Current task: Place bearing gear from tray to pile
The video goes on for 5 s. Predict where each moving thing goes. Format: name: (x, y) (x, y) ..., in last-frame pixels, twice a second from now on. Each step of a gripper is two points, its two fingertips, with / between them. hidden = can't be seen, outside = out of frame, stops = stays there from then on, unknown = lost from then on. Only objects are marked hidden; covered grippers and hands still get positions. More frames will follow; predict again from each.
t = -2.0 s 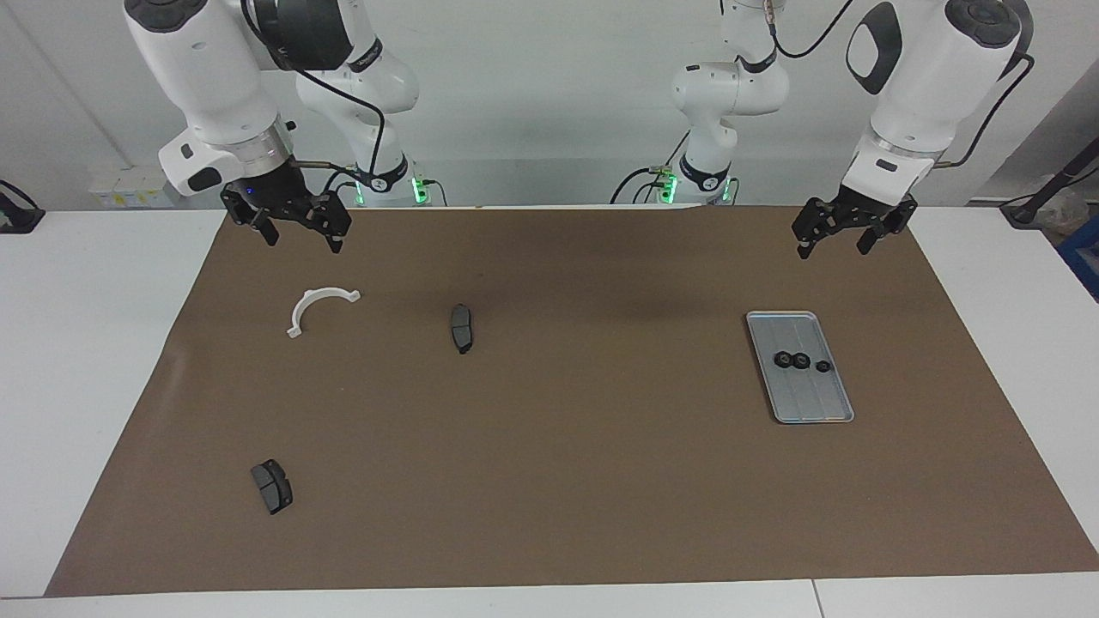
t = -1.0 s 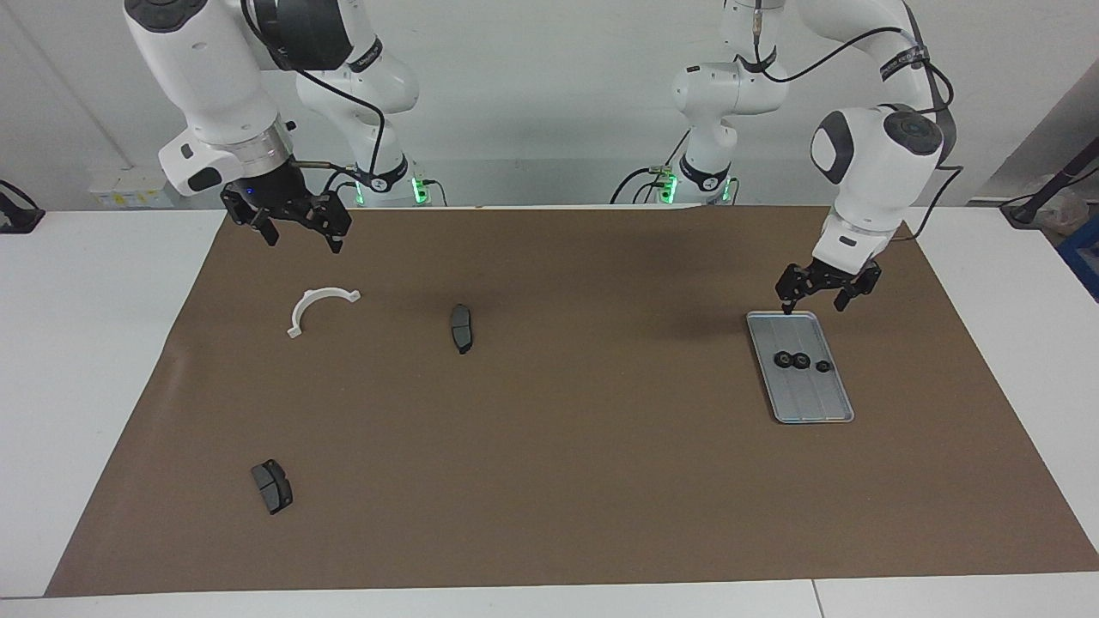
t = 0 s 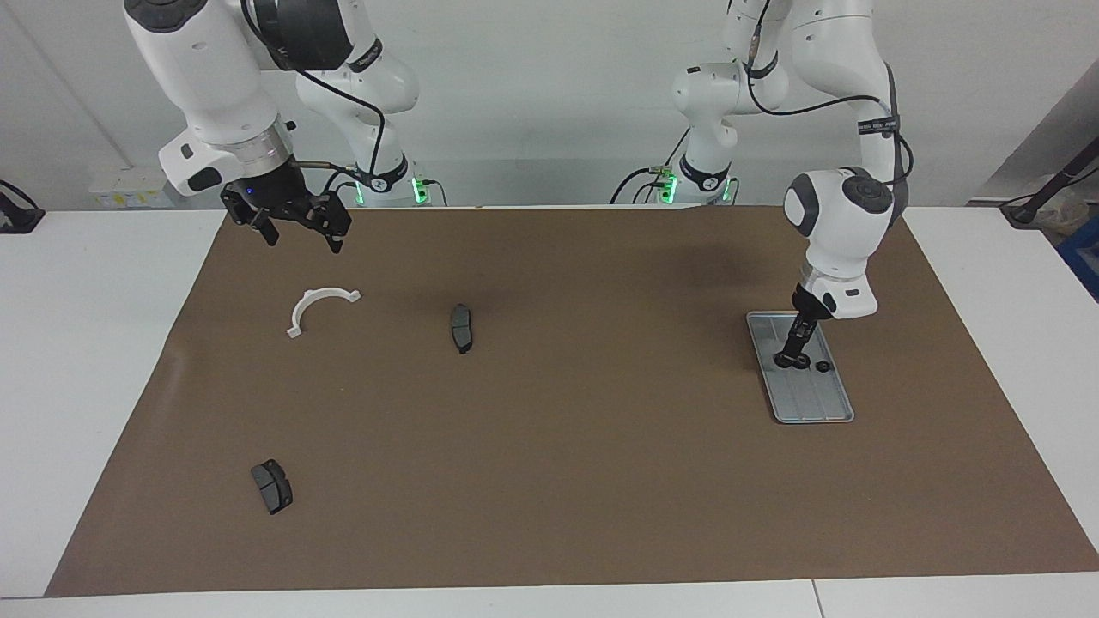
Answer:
black bearing gear: (783, 359) (783, 359) (783, 359) (785, 364) (760, 372) (672, 365) (614, 343) (605, 347) stops
robot's left gripper: (791, 366)/(802, 341) (783, 377)/(788, 354) (779, 374)/(783, 359) (779, 374)/(782, 361) (782, 387)/(787, 373) (643, 368)/(656, 359) (596, 347)/(613, 342) (592, 347)/(626, 341) (710, 376)/(743, 364) (793, 367)/(828, 361) (793, 362)/(825, 358)
robot's right gripper: (275, 241)/(334, 248) (275, 241)/(334, 248) (275, 241)/(334, 248) (275, 241)/(334, 248) (274, 241)/(332, 248) (275, 241)/(333, 248) (270, 241)/(328, 249) (279, 251)/(336, 259) (342, 272)/(398, 279) (456, 311)/(507, 318) (516, 326)/(566, 331)

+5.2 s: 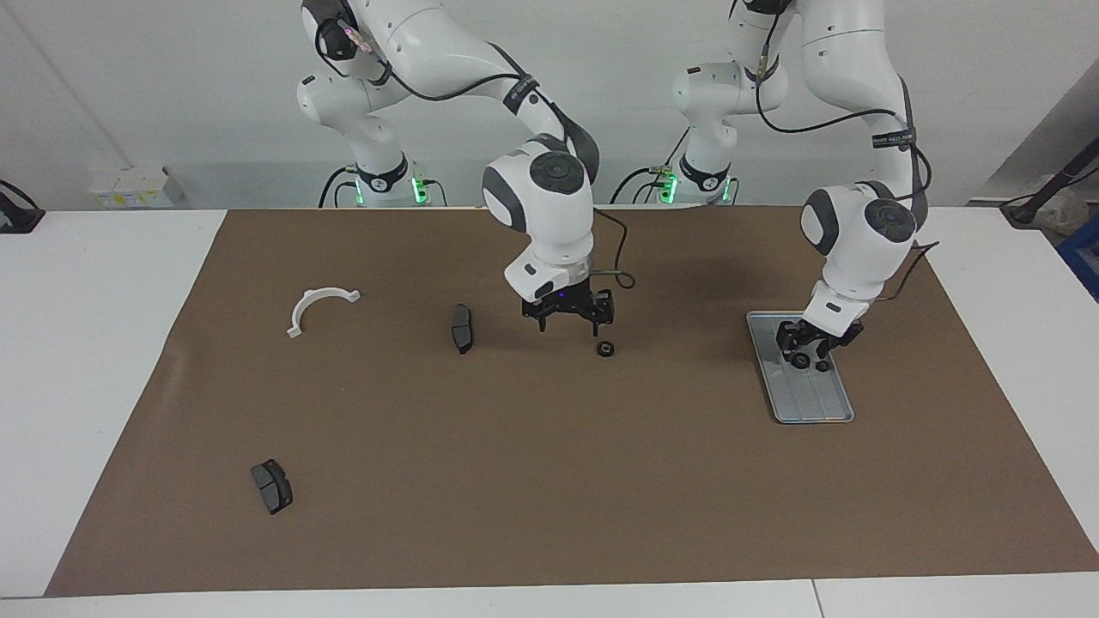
black bearing gear: (604, 348) (604, 348) (604, 348) (604, 348) (604, 348) (578, 351) (492, 348) (398, 348) (325, 354) (316, 355) (316, 355)
black bearing gear: (800, 360) (800, 360) (800, 360) (805, 366) (811, 374) (759, 375) (659, 360) (601, 343) stops
robot's left gripper: (790, 362)/(822, 359) (787, 362)/(815, 359) (788, 362)/(808, 360) (795, 365)/(810, 363) (807, 373)/(823, 372) (763, 379)/(778, 376) (645, 363)/(660, 360) (582, 341)/(601, 338) (608, 353)/(647, 344) (750, 380)/(788, 368) (810, 365)/(847, 357)
robot's right gripper: (544, 329)/(592, 334) (576, 343)/(623, 346) (589, 345)/(635, 345) (587, 350)/(625, 350) (595, 353)/(614, 353) (585, 358)/(602, 359) (485, 346)/(502, 348) (388, 354)/(406, 354) (308, 357)/(326, 356) (295, 359)/(330, 357) (345, 355)/(396, 356)

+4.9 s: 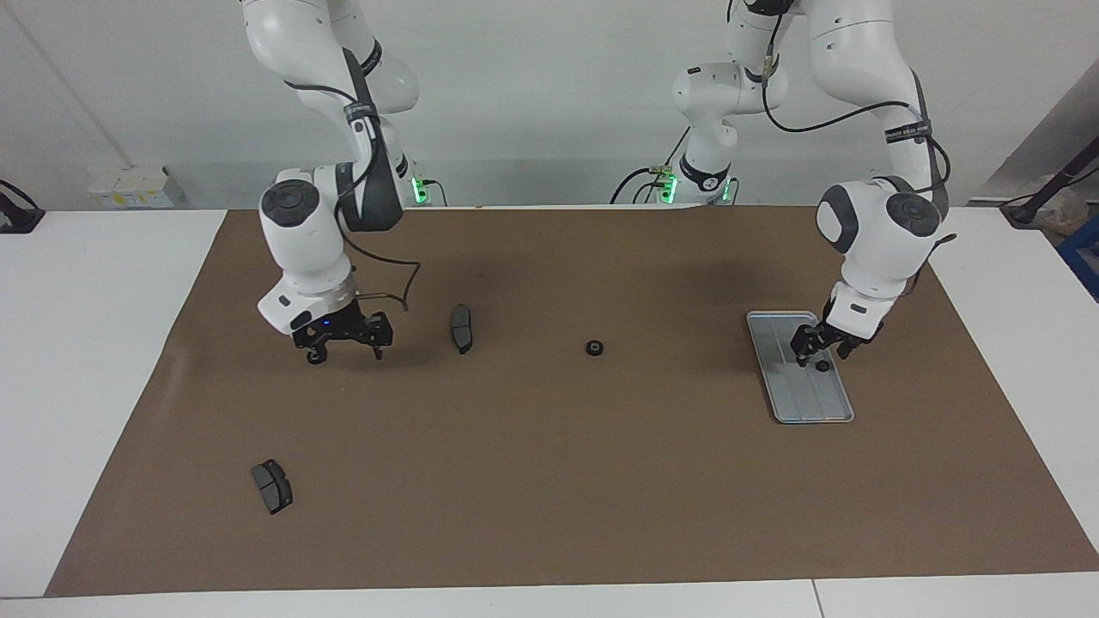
black bearing gear: (594, 347) (594, 347) (594, 347) (594, 347) (594, 347) (589, 348) (555, 354) (457, 355) (409, 347) (381, 337) (376, 328)
small black bearing gear: (822, 366) (822, 366) (822, 366) (822, 366) (822, 366) (822, 371) (797, 380) (670, 368) (592, 348) stops
robot's left gripper: (806, 366)/(844, 358) (811, 365)/(842, 359) (815, 371)/(842, 366) (817, 378)/(842, 373) (823, 378)/(836, 376) (824, 380)/(834, 378) (801, 391)/(810, 389) (658, 375)/(666, 372) (574, 346)/(592, 342) (599, 355)/(638, 342) (734, 341)/(779, 326)
robot's right gripper: (328, 357)/(380, 356) (446, 348)/(495, 352) (542, 353)/(588, 358) (581, 352)/(615, 354) (579, 351)/(607, 353) (584, 352)/(600, 353) (548, 361)/(565, 363) (439, 357)/(456, 359) (399, 351)/(416, 354) (370, 339)/(386, 340) (353, 327)/(395, 330)

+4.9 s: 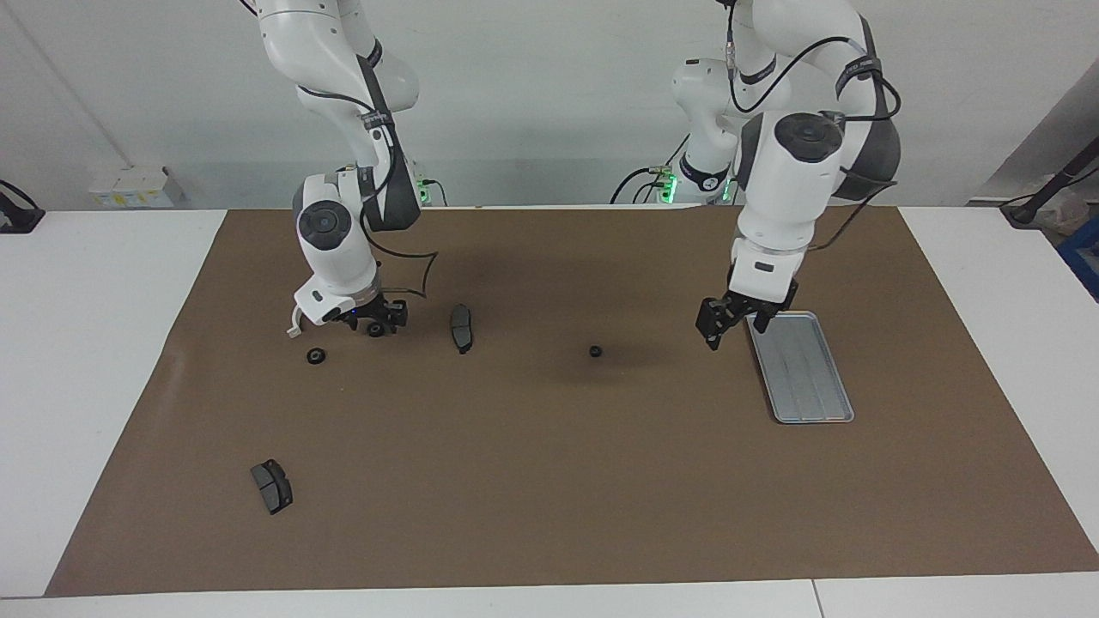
small black bearing gear: (594, 350) (594, 350) (594, 350) (594, 350) (594, 350) (594, 350) (594, 350) (563, 364) (458, 360) (375, 366) (346, 381)
robot's left gripper: (719, 346)/(763, 331) (803, 282)/(854, 273) (797, 275)/(852, 268) (780, 290)/(837, 286) (777, 283)/(832, 280) (791, 251)/(845, 248) (797, 244)/(851, 241) (792, 242)/(847, 240) (792, 239)/(848, 239) (792, 239)/(848, 239) (781, 238)/(838, 239)
robot's right gripper: (356, 328)/(393, 331) (391, 329)/(438, 333) (480, 334)/(527, 336) (551, 349)/(596, 351) (573, 354)/(607, 354) (583, 351)/(612, 350) (589, 354)/(600, 353) (559, 365)/(571, 365) (452, 360)/(465, 360) (362, 366)/(374, 365) (339, 382)/(352, 382)

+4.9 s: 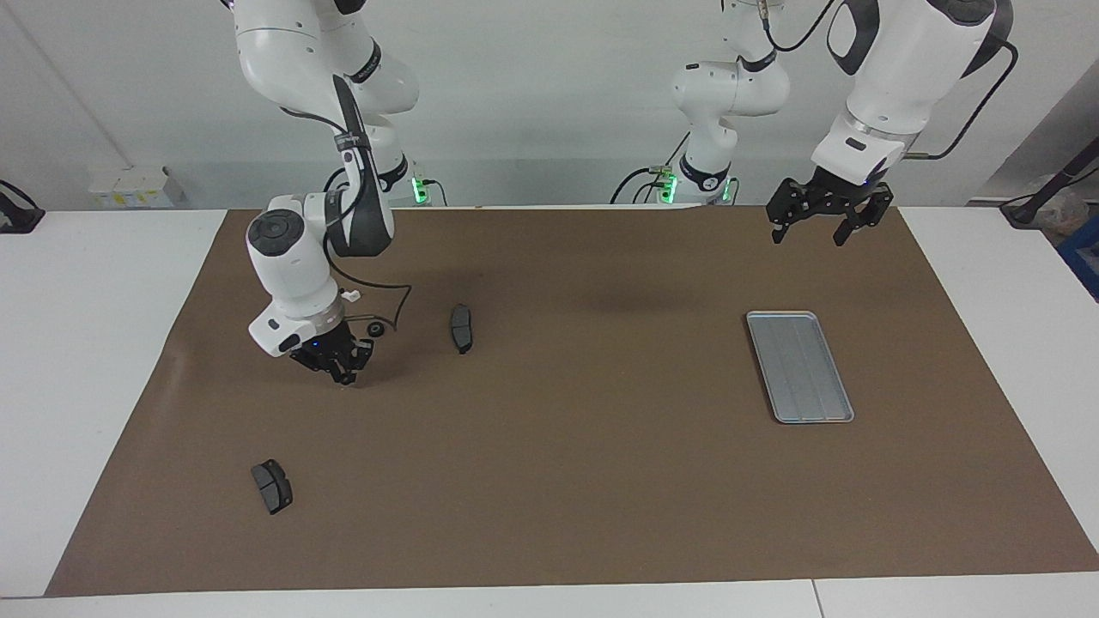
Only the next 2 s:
robot's right gripper: (338, 380)/(350, 379) (331, 388)/(356, 388) (302, 367)/(355, 367) (278, 292)/(338, 296) (291, 236)/(353, 238)

